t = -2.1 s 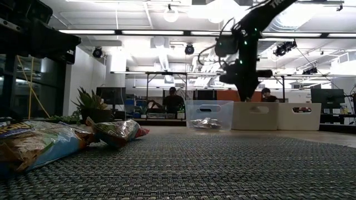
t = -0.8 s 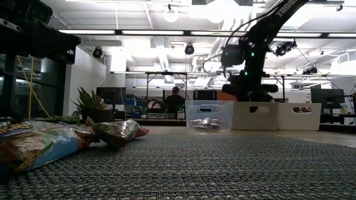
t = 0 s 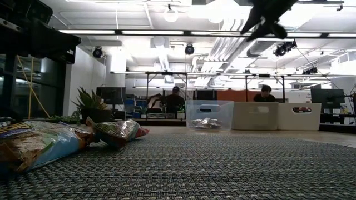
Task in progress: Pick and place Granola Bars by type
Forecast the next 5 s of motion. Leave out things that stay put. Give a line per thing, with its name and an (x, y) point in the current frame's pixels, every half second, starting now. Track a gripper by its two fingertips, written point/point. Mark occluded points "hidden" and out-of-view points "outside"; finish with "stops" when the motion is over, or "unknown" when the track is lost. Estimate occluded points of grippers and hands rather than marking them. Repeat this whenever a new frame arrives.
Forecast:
robot's right gripper: (240, 36)/(245, 41) outside outside outside outside (287, 9)/(287, 9) (287, 40)/(287, 40) (284, 45)/(284, 45) (283, 52)/(283, 52) stops

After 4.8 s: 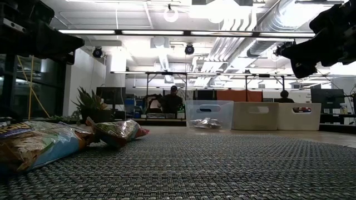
robot's left gripper: (81, 44)/(81, 43) (82, 44)/(82, 44) (87, 42)/(87, 42) outside outside (73, 7)/(73, 7) (50, 34)/(50, 34) (51, 54)/(52, 54) (41, 69)/(41, 69) (29, 66)/(29, 66) outside

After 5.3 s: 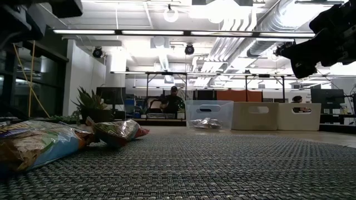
purple granola bar: (40, 128) (40, 128) (40, 128) (40, 128) (40, 128) (38, 128) (29, 127) stops
light blue snack bag: (38, 146) (38, 146) (38, 146) (38, 146) (38, 146) (36, 146) (30, 146) stops
red and green snack bag: (117, 132) (117, 132) (117, 132) (117, 132) (117, 132) (115, 132) (106, 132) stops
robot's left gripper: outside outside outside/(2, 91) outside/(2, 116) outside outside outside outside (62, 46)/(71, 45) outside outside

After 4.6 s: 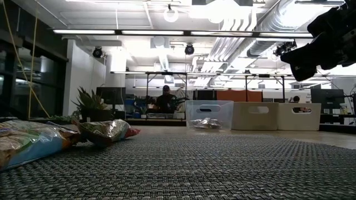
silver granola bar: hidden hidden hidden hidden hidden (210, 53) (202, 82) (200, 106) (200, 114) (200, 117) (200, 117)
robot's left gripper: outside outside outside outside (208, 2)/outside (210, 55)/(213, 52) (203, 87)/(207, 85) (201, 106)/(205, 105) (195, 108)/(206, 104) (200, 95)/(211, 90) (204, 46)/(213, 37)

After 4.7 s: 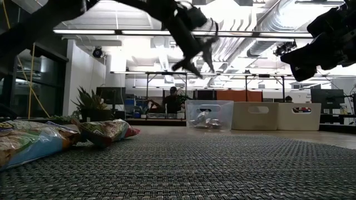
robot's left gripper: (203, 78)/(214, 72) (197, 29)/(205, 20) outside outside outside (106, 18)/(114, 1) (90, 30)/(104, 11) (52, 53)/(80, 39) (17, 46)/(57, 40) (28, 83)/(68, 80) (34, 100)/(70, 101)

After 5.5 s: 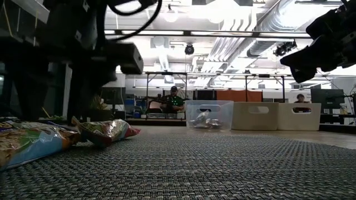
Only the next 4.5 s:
purple granola bar: (29, 127) (29, 128) (29, 129) (29, 124) (46, 94) (79, 49) hidden hidden hidden (232, 12)
robot's left gripper: (30, 120)/(66, 123) (28, 131)/(64, 136) (31, 137)/(60, 141) (40, 137)/(54, 139) (53, 103)/(65, 105) (129, 28)/(137, 26) outside outside outside (235, 2)/outside

